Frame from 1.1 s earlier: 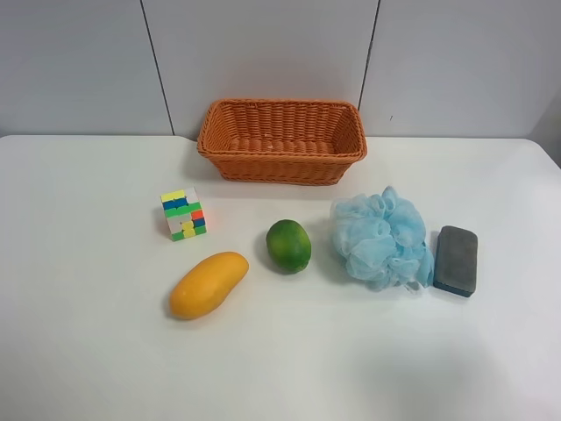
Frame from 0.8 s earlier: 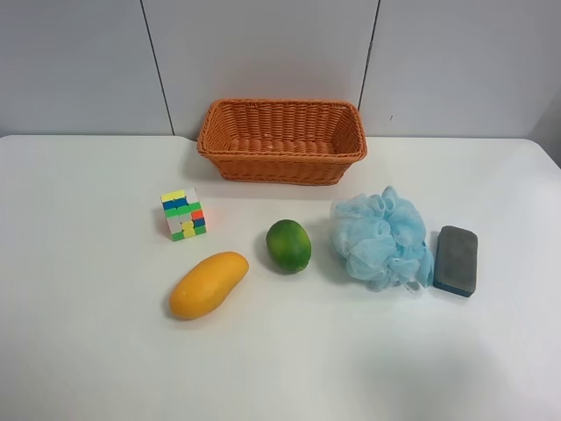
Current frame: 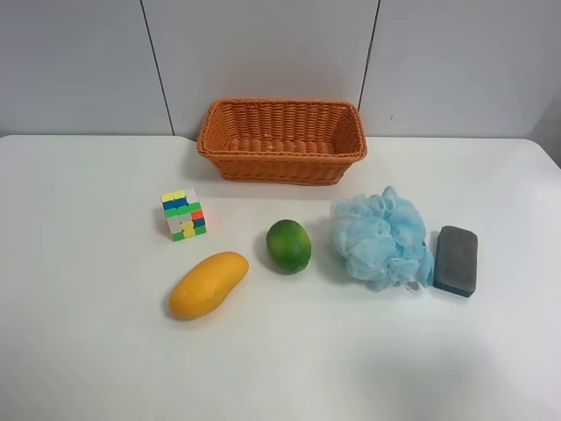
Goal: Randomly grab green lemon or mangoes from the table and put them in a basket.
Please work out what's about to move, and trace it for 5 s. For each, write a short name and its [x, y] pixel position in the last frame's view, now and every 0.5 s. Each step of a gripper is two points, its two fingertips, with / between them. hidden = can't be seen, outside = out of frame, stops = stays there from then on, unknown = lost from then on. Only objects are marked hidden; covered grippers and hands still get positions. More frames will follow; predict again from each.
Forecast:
green lemon: [288, 246] [288, 246] [288, 246] [288, 246] [288, 246] [288, 246] [288, 246] [291, 248] [295, 252] [288, 238] [279, 218]
black robot gripper: outside outside [0, 127]/[41, 131] [141, 118]/[208, 151] [219, 170]/[285, 205] [249, 199]/[308, 234] [261, 224]/[316, 260] [266, 238]/[319, 274] [274, 246]/[314, 275] [269, 232]/[306, 260] [260, 213]/[297, 241]

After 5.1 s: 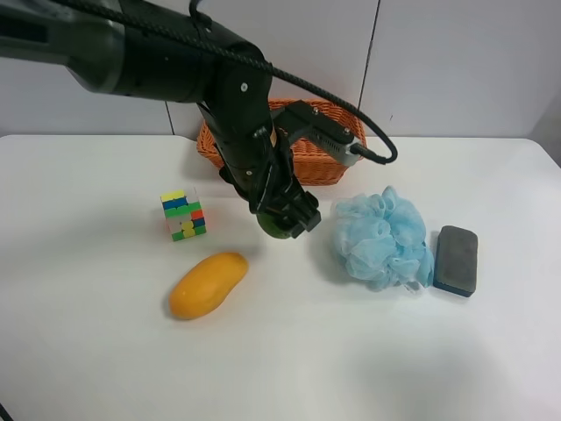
green lemon: [277, 213] [261, 130] [262, 101] [261, 115] [268, 129] [272, 140] [264, 137] stops
black robot gripper: [258, 208]/[295, 236] [241, 125]/[283, 149] [243, 98]/[283, 116] [243, 112]/[278, 128] [236, 113]/[280, 131] [208, 96]/[264, 113] [131, 74]/[195, 81] outside outside outside outside

